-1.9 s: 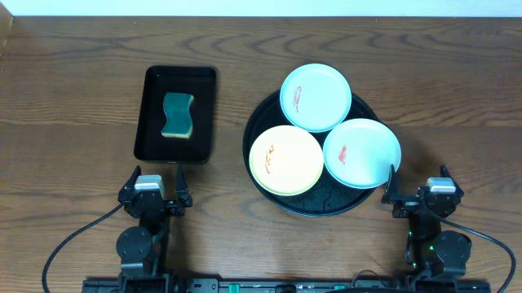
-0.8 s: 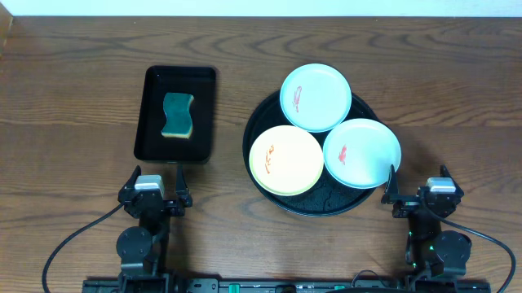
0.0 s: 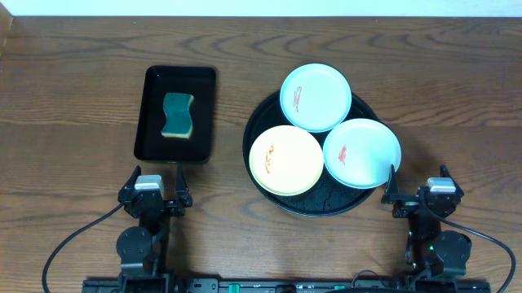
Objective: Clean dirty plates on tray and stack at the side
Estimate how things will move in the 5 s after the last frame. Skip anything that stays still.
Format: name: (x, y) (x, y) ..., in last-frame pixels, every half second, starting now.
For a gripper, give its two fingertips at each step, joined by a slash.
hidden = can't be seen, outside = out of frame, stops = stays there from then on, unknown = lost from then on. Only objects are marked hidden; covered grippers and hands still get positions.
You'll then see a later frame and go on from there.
robot's left gripper: (140, 168)/(178, 166) (140, 168)/(178, 166) (137, 164)/(177, 162) (130, 153)/(176, 158) (137, 112)/(180, 117) (134, 80)/(172, 78) (148, 80)/(182, 75) (154, 110)/(184, 100) (164, 120)/(193, 111) (165, 122)/(192, 115) (174, 122)/(184, 119)

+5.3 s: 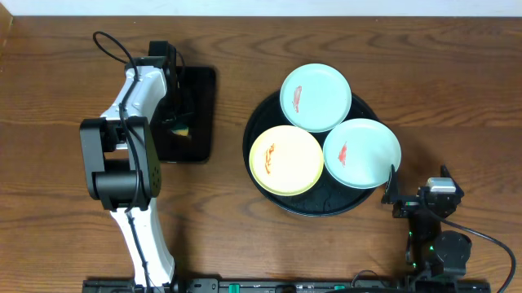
green and yellow sponge: (178, 115) (175, 112) (177, 115) (179, 117) (179, 116) (179, 115) (179, 115) (174, 103) (168, 86) (164, 79) (168, 92)
robot's left gripper: (177, 121)/(181, 120) (167, 118)/(187, 113) (164, 119)/(193, 111) (171, 118)/(187, 114) (177, 118)/(182, 117) (165, 117)/(193, 110) (174, 112)/(185, 109) (173, 103)/(176, 102) (156, 68)/(160, 67) (168, 88)/(171, 87) (158, 64)/(162, 63)

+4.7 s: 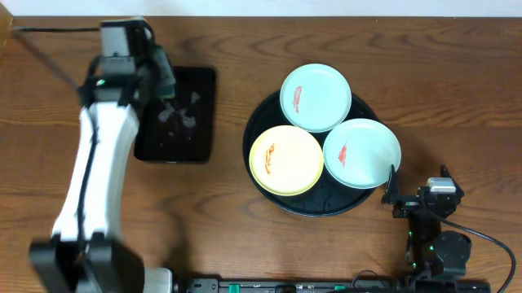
green and yellow sponge: (162, 77) (173, 102) (157, 82) (167, 84) (171, 92) (172, 96) (173, 89) (175, 81) (172, 81) (169, 81) (166, 85)
robot's left gripper: (153, 64)/(158, 63) (172, 102)/(175, 100) (154, 70)/(156, 67) (172, 87)/(174, 84) (154, 67)/(156, 64) (171, 85)/(175, 84) (166, 75)/(170, 76) (162, 83)/(166, 84) (170, 72)/(173, 73) (164, 74)/(168, 74) (169, 95)/(173, 94)

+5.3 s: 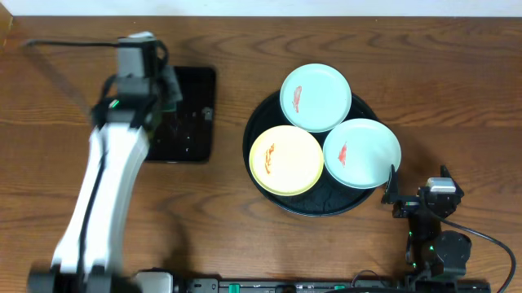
green and yellow sponge: (164, 90) (208, 110) (268, 140) (277, 146) (286, 151) stops
robot's left gripper: (152, 76)/(157, 75) (216, 106)/(219, 104) (270, 140)/(274, 139) (281, 146)/(294, 144) (282, 148)/(299, 145) (283, 148)/(298, 146) (277, 150)/(298, 147) (275, 149)/(296, 146) (261, 149)/(282, 144) stops
robot's right gripper: (392, 166)/(439, 167) (392, 166)/(439, 166) (397, 158)/(451, 153) (394, 149)/(448, 138) (377, 109)/(422, 91) (360, 94)/(395, 75) (353, 88)/(381, 87) (319, 107)/(347, 106) (317, 106)/(341, 105) (308, 121)/(321, 118) (309, 138)/(322, 135)

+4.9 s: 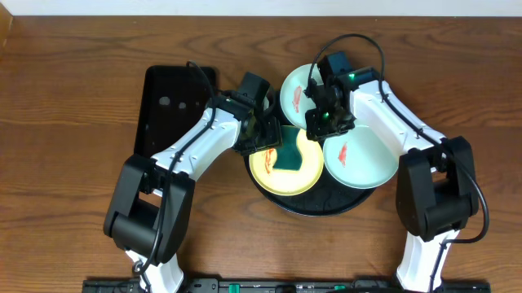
robot's left gripper: (261, 146)/(281, 142) (261, 146)/(281, 142) (261, 146)/(281, 142) (264, 146)/(284, 142) (275, 151)/(296, 149) (274, 153)/(293, 152) (276, 151)/(295, 150) (277, 149)/(296, 148) (276, 151)/(290, 150) (279, 151)/(286, 151) (272, 152)/(275, 152)
robot's right gripper: (309, 138)/(321, 135) (310, 143)/(322, 140) (312, 147)/(321, 145) (315, 145)/(316, 145) stops

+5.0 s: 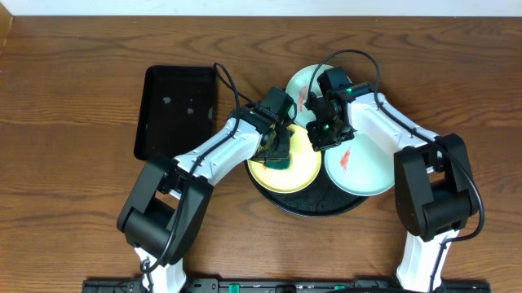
green and yellow sponge: (279, 149) (269, 138) (259, 126) (270, 142) (266, 147) (257, 132) (266, 128) (271, 145) (253, 141) (220, 124) (178, 115)
yellow plate: (284, 158) (283, 157) (283, 157) (284, 158) (282, 157) (280, 153) (281, 155) (281, 156) (280, 155) (278, 152) (284, 114)
light blue plate: (321, 98) (324, 100) (327, 101) (326, 101) (328, 102) (333, 106) stops
light blue plate: (364, 160) (362, 164) (360, 168) (360, 168) (359, 170) (354, 176) (355, 176) (356, 176) (356, 177) stops
robot's left gripper: (272, 152)/(275, 152) (254, 148)/(256, 148) (251, 125)/(253, 125) (272, 151)/(274, 151) (256, 153)/(259, 153) (230, 127)/(232, 127) (268, 131)/(270, 131) (275, 155)/(277, 155) (240, 143)/(243, 143) (211, 110)/(213, 110) (158, 112)/(160, 111)
robot's right gripper: (316, 145)/(316, 145) (316, 146)/(316, 146) (316, 146)/(316, 146) (316, 146)/(316, 146) (315, 146)/(315, 146) (315, 146)/(315, 146) (315, 146)/(315, 146) (316, 146)/(316, 146) (313, 147)/(313, 147) (312, 145)/(312, 145) (317, 93)/(317, 93)

